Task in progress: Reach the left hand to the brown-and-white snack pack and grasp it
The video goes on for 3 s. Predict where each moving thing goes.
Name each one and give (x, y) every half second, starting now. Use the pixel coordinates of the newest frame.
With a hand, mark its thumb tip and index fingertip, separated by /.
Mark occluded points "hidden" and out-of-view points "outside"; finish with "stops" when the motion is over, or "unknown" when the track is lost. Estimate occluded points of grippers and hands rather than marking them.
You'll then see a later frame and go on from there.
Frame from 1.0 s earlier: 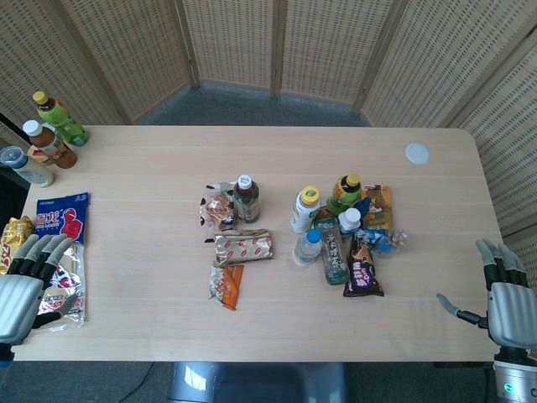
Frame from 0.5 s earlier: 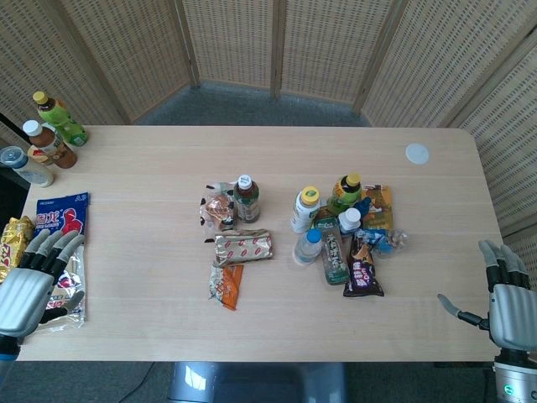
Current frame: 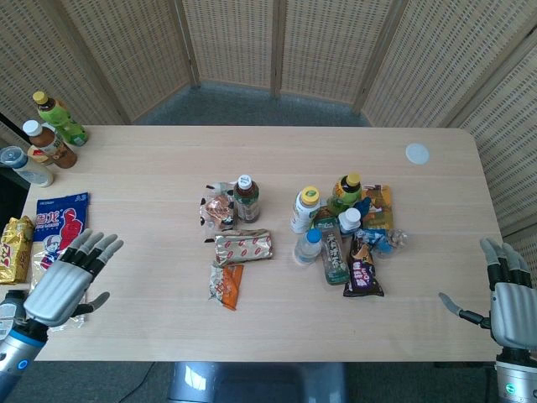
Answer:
silvery brown-and-white snack pack: (243, 247) (243, 247) (243, 247) (243, 247) (243, 248) (241, 245) (240, 209)
left robot hand: (108, 294)/(122, 242) (157, 287)/(183, 243) (199, 275)/(226, 233) (220, 275)/(252, 233) (232, 270)/(261, 235) (232, 263)/(258, 234) (236, 229)/(250, 195)
right robot hand: (440, 294)/(482, 240) (452, 297)/(499, 245) (469, 304)/(520, 253) (486, 310)/(535, 259) (503, 317)/(535, 266) (496, 315)/(535, 264) (482, 311)/(535, 260)

